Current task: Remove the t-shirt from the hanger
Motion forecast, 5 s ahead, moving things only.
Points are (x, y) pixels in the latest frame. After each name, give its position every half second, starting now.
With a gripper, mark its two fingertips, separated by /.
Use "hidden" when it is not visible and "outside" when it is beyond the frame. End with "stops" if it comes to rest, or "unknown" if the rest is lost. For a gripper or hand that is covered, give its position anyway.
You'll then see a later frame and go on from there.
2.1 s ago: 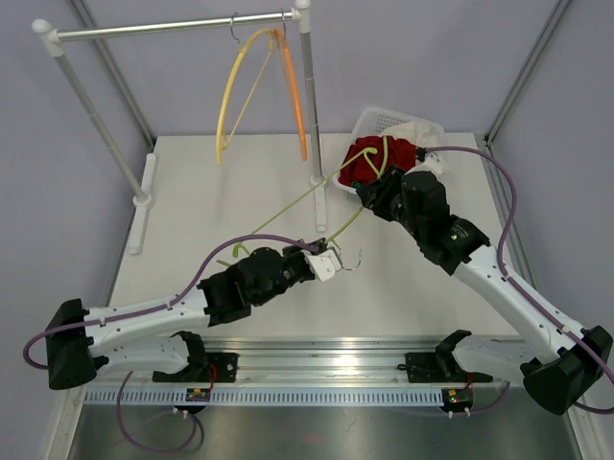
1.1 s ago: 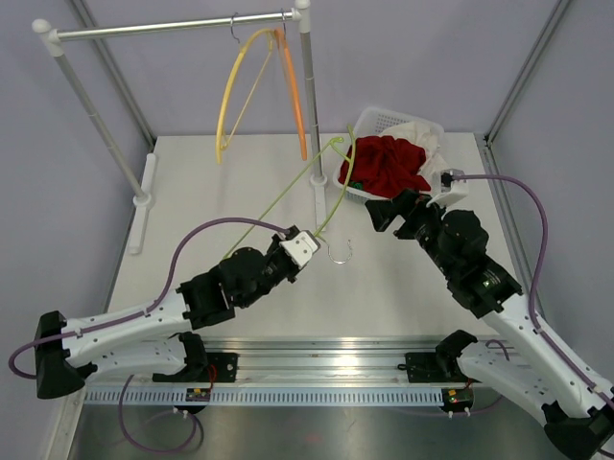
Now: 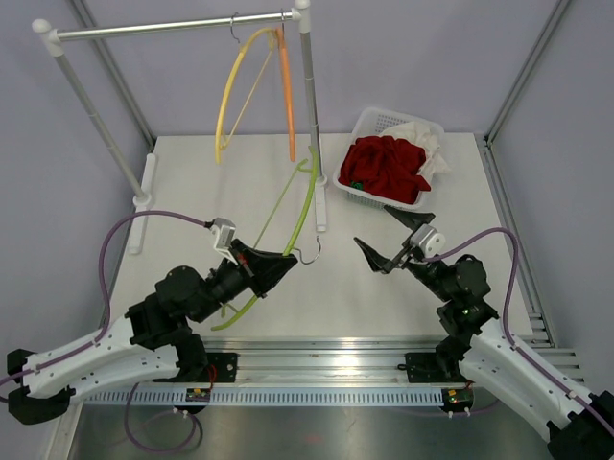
green hanger: (275, 243) (276, 257) (280, 261) (286, 267) (285, 268) (284, 269) (282, 273) (284, 274) (288, 277) (287, 284) (280, 290)
robot's left gripper: (296, 257)/(296, 257) (293, 261)/(293, 261) (297, 253)/(297, 253) (305, 262)/(305, 262) (301, 261)/(301, 261) (301, 262)/(301, 262) (301, 265)/(301, 264) (303, 262)/(303, 262) (305, 262)/(307, 261) (283, 245)/(298, 252) (265, 237)/(287, 248)
robot's right gripper: (356, 236)/(384, 206) (343, 253)/(365, 218) (325, 254)/(342, 221) (318, 250)/(331, 224) (315, 252)/(326, 228) (312, 238)/(324, 215) (305, 222)/(310, 212) (308, 217)/(310, 213) (312, 219)/(314, 214) (311, 228)/(312, 225) (309, 242)/(309, 240)

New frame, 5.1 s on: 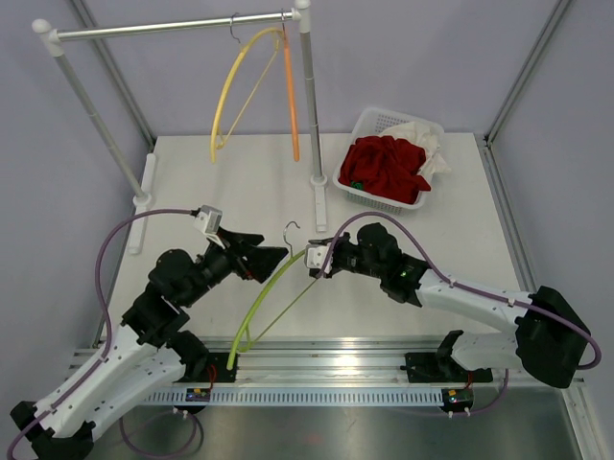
green hanger: (279, 290) (270, 288) (267, 284) (265, 284) (264, 284) (263, 283) (263, 283) (264, 283) (266, 285) (268, 286) (263, 287)
robot's left gripper: (264, 237)/(287, 248) (272, 238)/(295, 250) (271, 244)/(289, 254) (277, 248)/(290, 254) (280, 250)/(288, 253) (285, 251)/(287, 252) (285, 251)/(287, 252) (285, 251)/(287, 252) (283, 253)/(285, 254) (289, 260)/(290, 261) (278, 257)/(280, 257)
robot's right gripper: (309, 244)/(309, 242) (308, 242)/(309, 239) (309, 234)/(310, 232) (311, 237)/(311, 234) (309, 235)/(309, 233) (309, 233)/(309, 231) (309, 232)/(309, 230) (308, 233)/(309, 225) (303, 241)/(311, 207) (311, 238)/(330, 202) (316, 228)/(342, 196)

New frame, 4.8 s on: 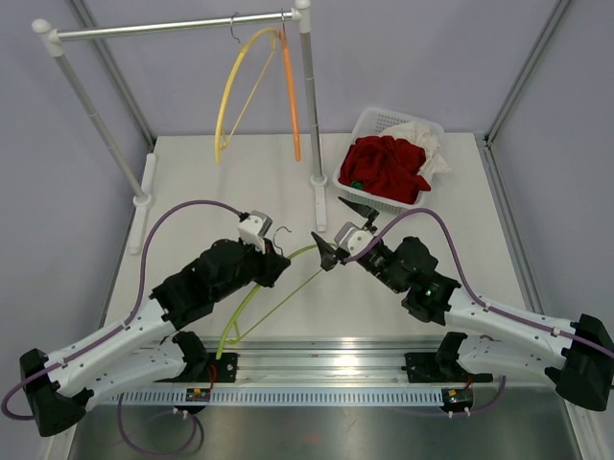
green hanger: (270, 287) (246, 289) (224, 293) (203, 283) (189, 252) (181, 212) (186, 183) (188, 154) (189, 114) (196, 101) (200, 83)
robot's left gripper: (287, 259)/(288, 260) (254, 257)/(256, 257) (222, 258)/(224, 258) (189, 247)/(191, 246) (159, 219)/(161, 218) (169, 177)/(171, 176) (177, 146)/(179, 145) (181, 124)/(183, 123) (175, 71)/(178, 71) (193, 70)/(195, 70) (189, 47)/(192, 47)
robot's right gripper: (313, 230)/(338, 197) (320, 226)/(349, 195) (319, 228)/(348, 196) (319, 229)/(347, 197) (318, 230)/(346, 197) (326, 221)/(358, 188) (327, 208)/(361, 175) (332, 204)/(368, 172) (337, 198)/(375, 165) (346, 196)/(387, 163) (346, 196)/(386, 163)

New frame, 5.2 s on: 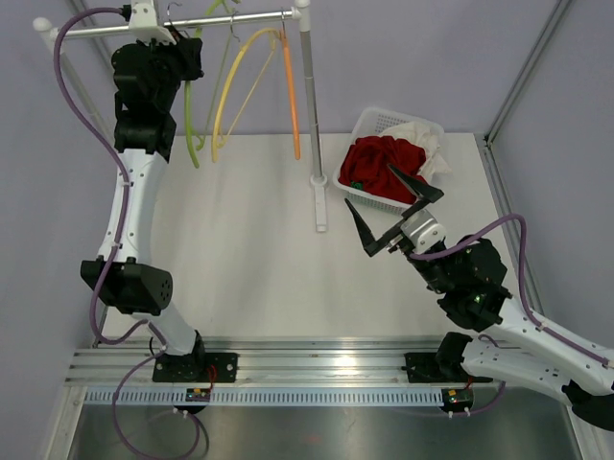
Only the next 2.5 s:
green hanger: (201, 75) (214, 90) (209, 91) (214, 95) stops
robot's left gripper: (195, 39)/(197, 39) (213, 53)/(215, 53) (201, 63)/(222, 62) (173, 75)/(214, 73) (161, 143)/(201, 142) (167, 209)/(200, 211)
robot's right gripper: (347, 197)/(387, 164) (352, 202)/(393, 168) (350, 203)/(391, 169) (342, 202)/(380, 169) (345, 189)/(385, 165) (360, 222)/(391, 205)

